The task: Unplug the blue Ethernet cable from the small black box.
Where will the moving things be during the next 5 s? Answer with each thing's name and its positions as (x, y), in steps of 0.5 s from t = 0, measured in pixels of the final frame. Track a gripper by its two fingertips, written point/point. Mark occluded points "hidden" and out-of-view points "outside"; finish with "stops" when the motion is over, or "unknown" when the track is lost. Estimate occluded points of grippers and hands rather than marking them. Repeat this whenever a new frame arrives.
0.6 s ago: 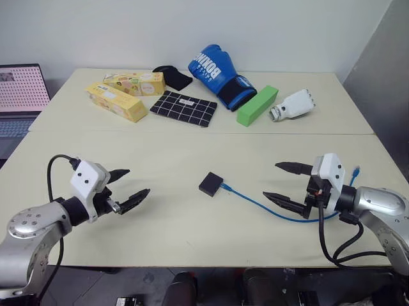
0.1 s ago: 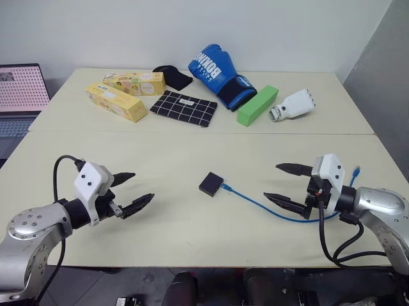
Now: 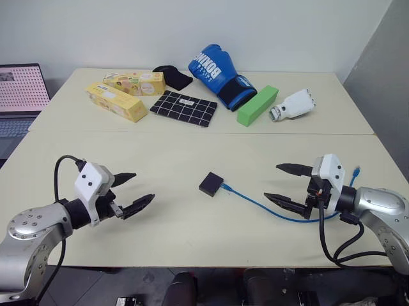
small black box: (211, 184) (211, 184) (211, 184) (208, 183) (191, 177) (181, 179) (183, 180) (189, 184) (197, 189) stops
blue Ethernet cable: (298, 220) (298, 220) (298, 220) (295, 215) (282, 196) (275, 193) (276, 193) (280, 197) (284, 202) stops
left gripper: (137, 174)/(155, 195) (155, 180)/(167, 206) (168, 185)/(177, 215) (166, 183)/(176, 208) (170, 172)/(181, 185) (182, 170)/(190, 182) (185, 174)/(190, 181) (192, 178)/(195, 187) (202, 182)/(202, 193) stops
right gripper: (276, 166)/(264, 194) (253, 172)/(240, 196) (234, 179)/(222, 195) (224, 181)/(223, 184) (209, 167)/(208, 173) (200, 166)/(200, 172) (201, 165)/(203, 176) (206, 165)/(206, 183) (211, 169)/(209, 186) (211, 175)/(209, 188) (211, 182)/(209, 190)

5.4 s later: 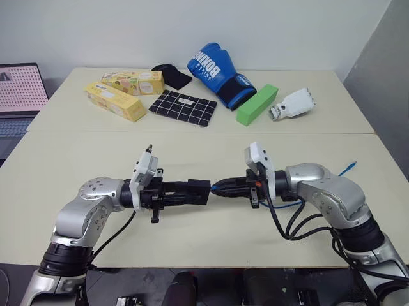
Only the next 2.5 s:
small black box: (198, 192) (178, 197) (178, 189) (160, 178) (143, 167) (133, 160)
blue Ethernet cable: (287, 205) (301, 212) (304, 203) stops
left gripper: (203, 186)/(203, 196) (181, 191)/(183, 200) (181, 184)/(183, 193) (159, 176)/(170, 184) (137, 168)/(156, 175) (120, 169)/(147, 175)
right gripper: (212, 185)/(211, 191) (233, 180)/(232, 184) (246, 155)/(237, 164) (231, 156)/(222, 171) (216, 156)/(208, 177) (210, 160)/(201, 183)

